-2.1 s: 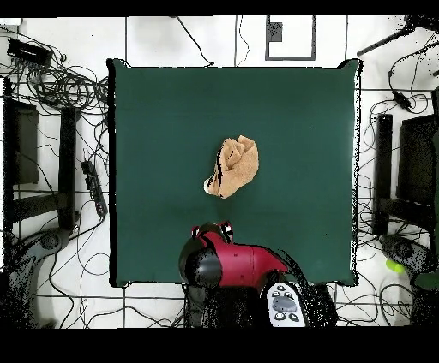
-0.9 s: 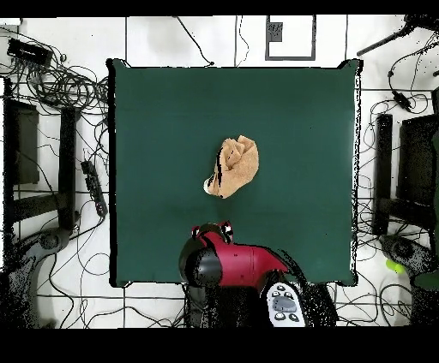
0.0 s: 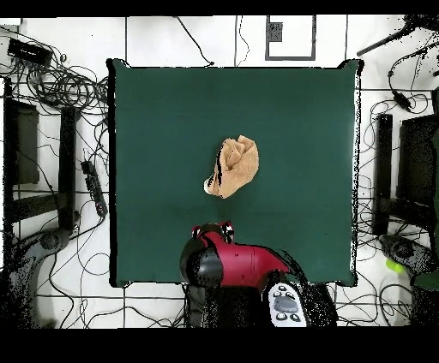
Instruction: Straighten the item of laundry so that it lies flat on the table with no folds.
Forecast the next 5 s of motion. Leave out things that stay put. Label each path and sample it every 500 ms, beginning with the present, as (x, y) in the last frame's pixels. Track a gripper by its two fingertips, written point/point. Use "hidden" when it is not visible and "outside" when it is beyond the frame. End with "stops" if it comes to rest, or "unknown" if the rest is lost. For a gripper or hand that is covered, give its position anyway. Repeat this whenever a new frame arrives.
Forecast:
gripper: (211, 223)/(225, 221) (211, 223)/(225, 221) (211, 223)/(225, 221) (211, 223)/(225, 221) (214, 233)/(229, 232) (218, 248)/(234, 248) (222, 243)/(238, 243) (216, 224)/(231, 223) (217, 203)/(233, 202) (238, 181)/(254, 181) (250, 172)/(266, 172)

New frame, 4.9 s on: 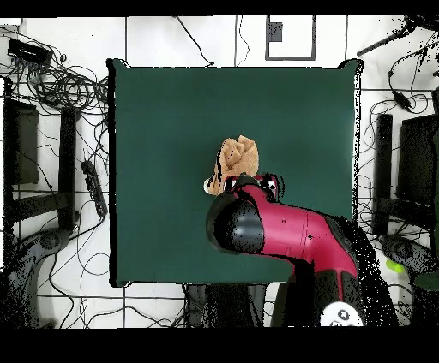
gripper: (249, 173)/(266, 173) (247, 171)/(262, 171) (243, 170)/(258, 169) (236, 166)/(250, 165) (233, 153)/(246, 153) (221, 151)/(234, 151) (207, 156)/(221, 155) (206, 159)/(220, 158) (222, 155)/(235, 152) (233, 150)/(246, 148) (246, 146)/(260, 145)

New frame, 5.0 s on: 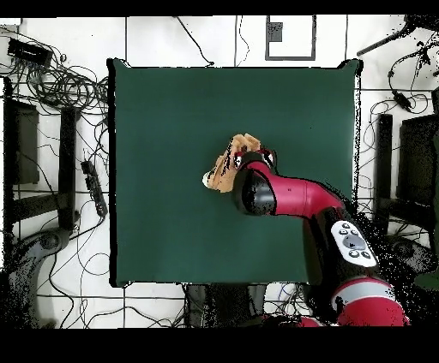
gripper: (246, 146)/(260, 145) (242, 141)/(256, 140) (236, 133)/(249, 133) (223, 136)/(237, 134) (214, 151)/(227, 149) (220, 153)/(233, 151) (227, 149)/(241, 148) (230, 150)/(244, 148) (230, 154)/(244, 152) (231, 157)/(244, 155) (240, 157)/(253, 155)

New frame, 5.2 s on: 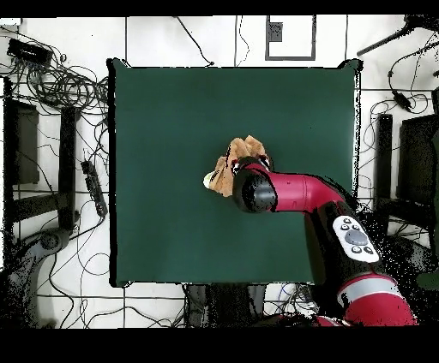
gripper: (243, 157)/(256, 155) (247, 155)/(260, 154) (247, 148)/(261, 147) (244, 139)/(258, 138) (237, 138)/(251, 137) (220, 147)/(233, 145) (218, 154)/(231, 152) (231, 155)/(244, 153) (235, 154)/(248, 152) (238, 150)/(252, 148) (239, 153)/(252, 151)

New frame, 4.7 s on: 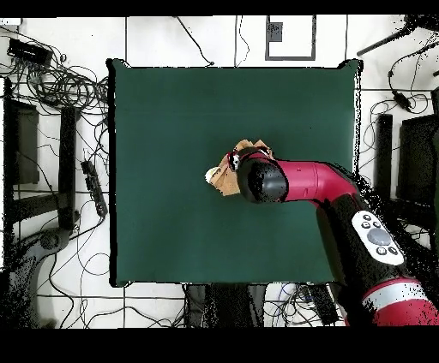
tan towel: (242, 168) (243, 168) (244, 169) (246, 170) (246, 171) (246, 170) (246, 170) (245, 175) (241, 183) (229, 205) (237, 234)
gripper: (239, 150)/(252, 148) (240, 156)/(253, 153) (242, 161)/(255, 158) (252, 160)/(265, 157) (254, 163)/(267, 161) (256, 162)/(256, 162) (256, 161)/(256, 161) (252, 169)/(252, 169) (233, 185)/(233, 185) (226, 208)/(226, 208) (238, 240)/(238, 240)

